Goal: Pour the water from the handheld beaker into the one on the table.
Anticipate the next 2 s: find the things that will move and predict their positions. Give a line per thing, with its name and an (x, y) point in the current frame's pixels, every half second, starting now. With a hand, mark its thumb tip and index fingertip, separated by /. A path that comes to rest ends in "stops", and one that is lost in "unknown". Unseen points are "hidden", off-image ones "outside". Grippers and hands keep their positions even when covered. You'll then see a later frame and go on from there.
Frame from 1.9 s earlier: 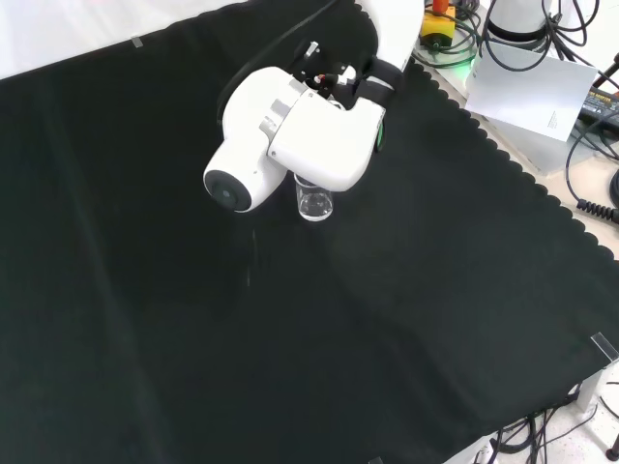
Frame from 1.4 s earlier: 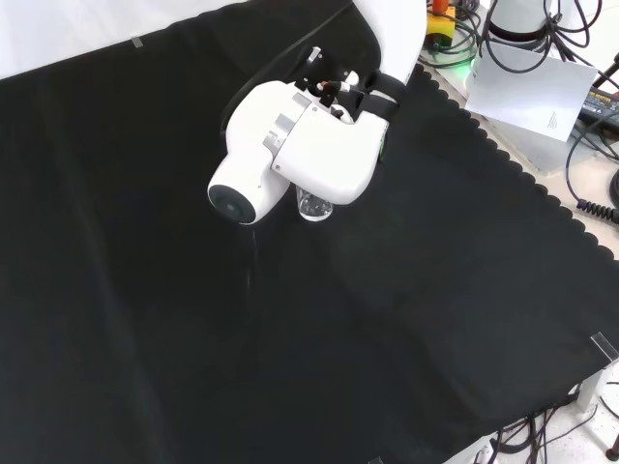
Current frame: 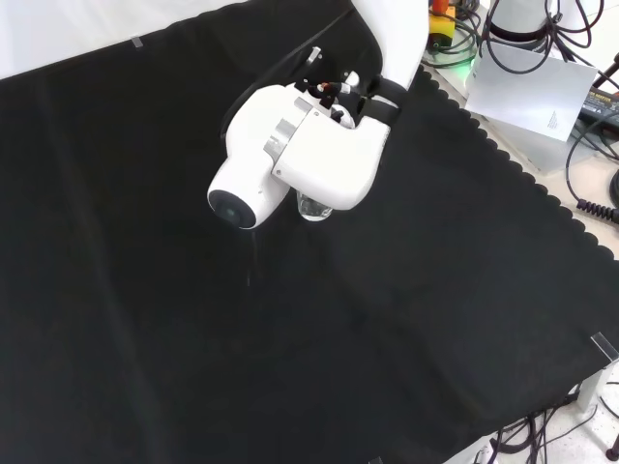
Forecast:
white robot hand: (343, 138)/(299, 164) (346, 140)/(302, 166) (345, 137)/(301, 164) (350, 124)/(306, 150) (348, 112)/(300, 139)

